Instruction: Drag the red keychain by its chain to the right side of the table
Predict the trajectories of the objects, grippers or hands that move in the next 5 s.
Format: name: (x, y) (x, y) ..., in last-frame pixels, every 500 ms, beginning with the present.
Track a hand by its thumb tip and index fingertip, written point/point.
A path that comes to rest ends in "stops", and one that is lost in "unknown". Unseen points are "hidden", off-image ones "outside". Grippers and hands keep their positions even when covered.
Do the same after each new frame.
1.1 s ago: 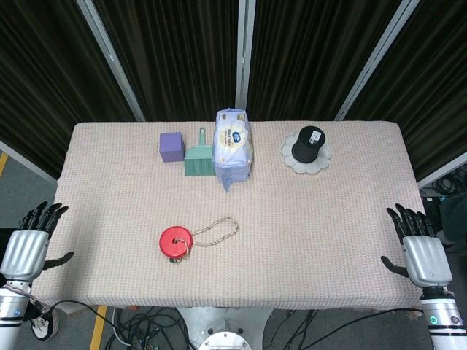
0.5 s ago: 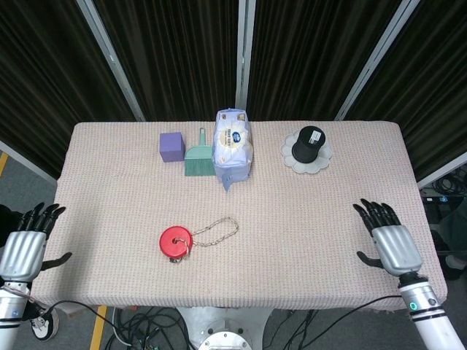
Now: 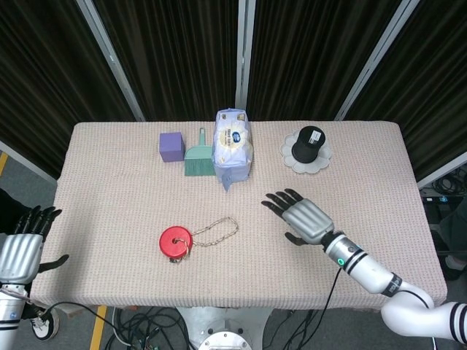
red disc keychain with rope loop: (185, 240) (185, 240) (185, 240) (185, 240) (185, 240) (185, 241) (187, 241) (191, 240) (219, 235) (261, 229) (314, 227)
left robot hand: (69, 255)/(62, 210) (61, 256)/(53, 210) (57, 257)/(48, 211) (57, 258)/(47, 212) (56, 258)/(45, 213) (55, 259)/(45, 214) (53, 259)/(43, 214) (51, 259)/(41, 214) (54, 258)/(44, 213) (59, 258)/(51, 212) (65, 256)/(58, 210)
right robot hand: (285, 233)/(261, 202) (247, 242)/(221, 221) (238, 246)/(213, 228) (239, 246)/(216, 229) (241, 248)/(217, 231) (243, 249)/(219, 232) (242, 245)/(225, 234) (239, 237)/(233, 232) (279, 231)/(275, 226) (346, 228)/(341, 219) (411, 231)/(406, 218)

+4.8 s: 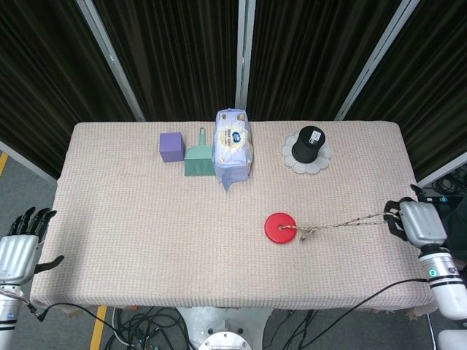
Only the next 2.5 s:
red disc keychain with rope loop: (295, 227) (343, 227) (356, 227) (350, 228) (345, 230) (343, 232)
right robot hand: (390, 230)/(385, 219) (442, 232)/(436, 217) (436, 229)/(430, 219) (379, 224)/(372, 213) (346, 227)/(340, 201) (348, 238)/(344, 187)

